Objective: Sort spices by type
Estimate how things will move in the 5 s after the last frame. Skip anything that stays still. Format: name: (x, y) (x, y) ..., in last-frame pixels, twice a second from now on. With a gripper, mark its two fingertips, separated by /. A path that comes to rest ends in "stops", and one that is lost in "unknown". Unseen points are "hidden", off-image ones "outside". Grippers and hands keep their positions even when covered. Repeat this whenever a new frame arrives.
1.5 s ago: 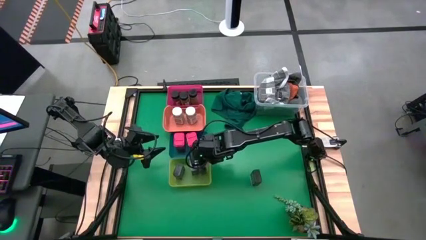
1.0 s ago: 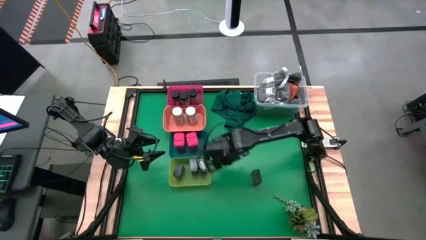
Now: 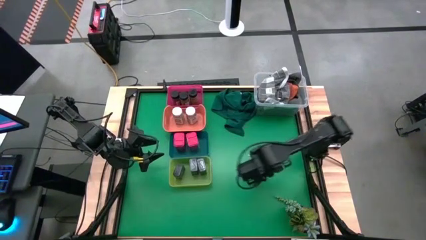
robot's right gripper: (261, 175)/(271, 170) (255, 179)/(266, 177) (255, 177)/(265, 175) (251, 176)/(262, 173) (250, 176)/(259, 173) (228, 173)/(234, 171) (210, 163)/(216, 161) (194, 168)/(197, 162) (200, 178)/(201, 171) (203, 181)/(204, 173) (204, 181)/(206, 168)

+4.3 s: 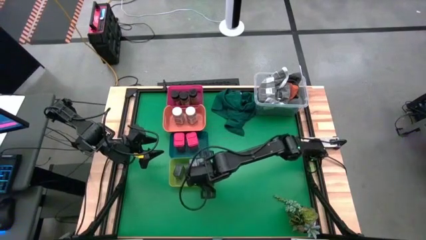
robot's left gripper: (159, 140)/(164, 151) (159, 142)/(164, 152) (156, 137)/(159, 148) (155, 131)/(155, 137) (155, 125)/(156, 129) (158, 129)/(159, 131) (162, 132)/(162, 132) (161, 127)/(161, 127) stops
robot's right gripper: (202, 180)/(202, 173) (203, 182)/(204, 170) (201, 165)/(206, 153) (218, 150)/(224, 143) (233, 129)/(237, 127) (248, 130)/(250, 129) (255, 130)/(256, 130) (255, 132)/(255, 132) (257, 138)/(258, 137) stops

